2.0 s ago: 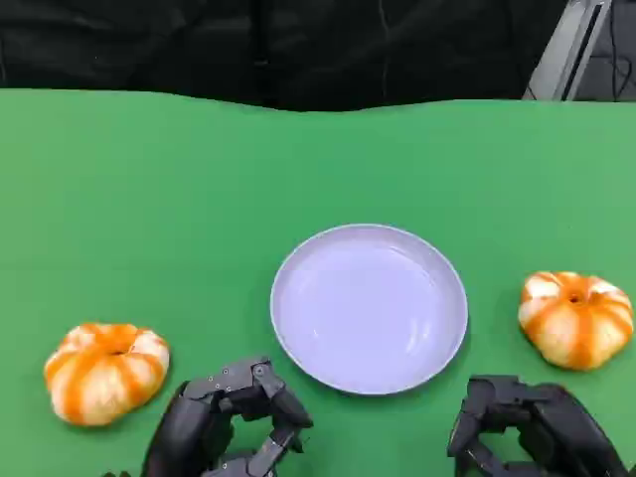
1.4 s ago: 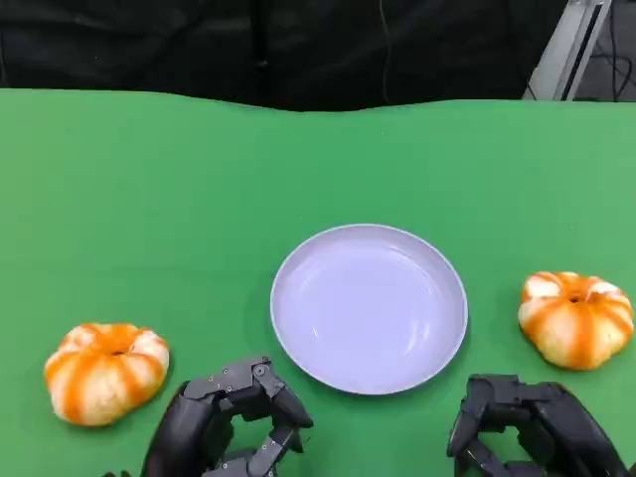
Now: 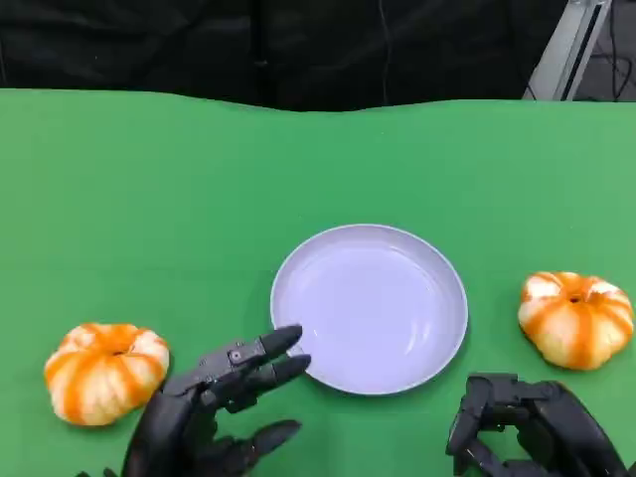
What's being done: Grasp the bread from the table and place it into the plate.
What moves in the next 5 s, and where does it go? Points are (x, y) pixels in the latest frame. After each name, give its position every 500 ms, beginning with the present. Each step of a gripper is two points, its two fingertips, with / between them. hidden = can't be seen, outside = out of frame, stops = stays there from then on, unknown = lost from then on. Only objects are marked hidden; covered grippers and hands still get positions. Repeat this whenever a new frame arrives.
left gripper: (300, 424)/(301, 330) (240, 385)/(217, 250) (192, 372)/(164, 240) (179, 369)/(145, 241) (161, 377)/(132, 259) (137, 388)/(114, 283) (113, 399)/(96, 308) (100, 408)/(111, 333) (95, 405)/(114, 335) (98, 395)/(118, 332) (100, 392)/(120, 331)

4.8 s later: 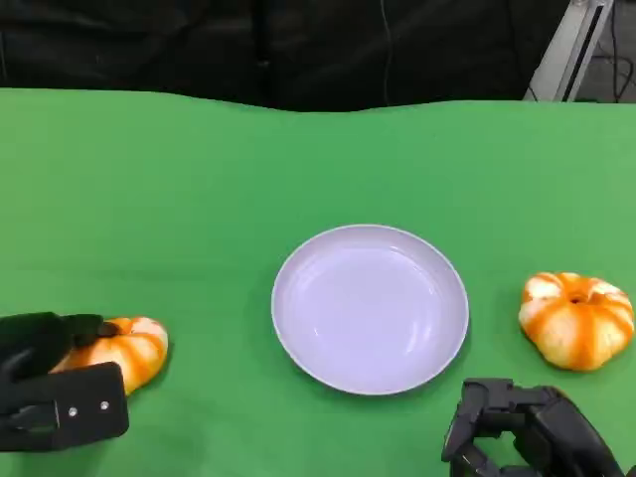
orange striped bread: (107, 362) (107, 362) (110, 361) (117, 356) (131, 347) (144, 338) (171, 322) (197, 308) (216, 298) (223, 300) (238, 291)
left gripper: (99, 392)/(119, 331) (100, 392)/(120, 331) (106, 394)/(116, 342) (111, 393)/(124, 338) (123, 389)/(138, 329) (135, 386)/(152, 320) (162, 378)/(176, 303) (190, 368)/(202, 288) (211, 360)/(224, 279) (217, 363)/(230, 281) (233, 354)/(245, 272)

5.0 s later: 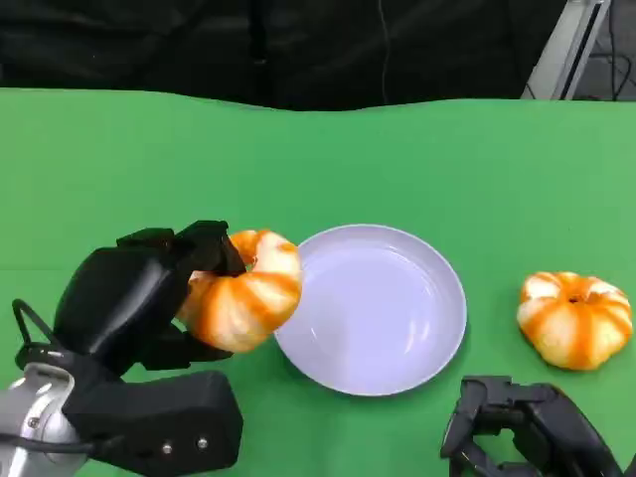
orange striped bread: (238, 291) (286, 288) (332, 284) (377, 278) (388, 284) (386, 291) (373, 302) (374, 298) stops
left gripper: (233, 354)/(245, 272) (277, 349)/(293, 270) (320, 342)/(339, 265) (361, 331)/(384, 258) (369, 331)/(396, 263) (365, 333)/(395, 272) (353, 338)/(385, 284) (348, 341)/(381, 271) (359, 327)/(375, 243) (336, 307)/(354, 220) (298, 305)/(314, 205)
right gripper: (458, 444)/(442, 457) (456, 446)/(439, 458) (452, 448)/(435, 460) (447, 452)/(430, 463) (443, 452)/(426, 464) (440, 453)/(423, 464) (439, 453)/(422, 465) stops

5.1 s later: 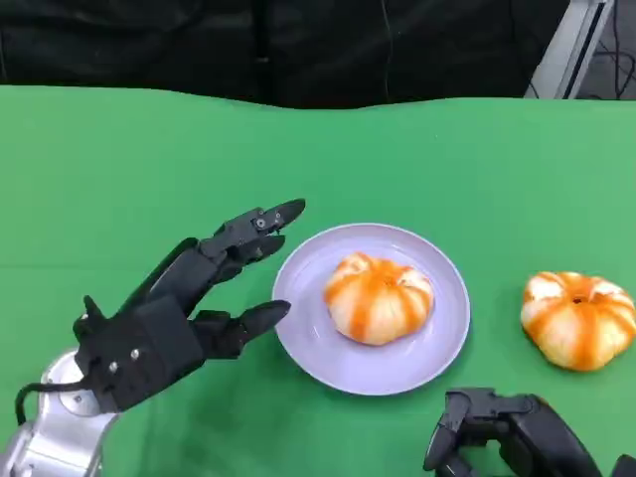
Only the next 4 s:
left gripper: (290, 305)/(305, 202) (286, 309)/(300, 206) (267, 347)/(276, 236) (247, 369)/(251, 262) (239, 389)/(246, 284) (244, 400)/(253, 308) (272, 405)/(287, 343) (269, 411)/(293, 394) (254, 416)/(284, 430)

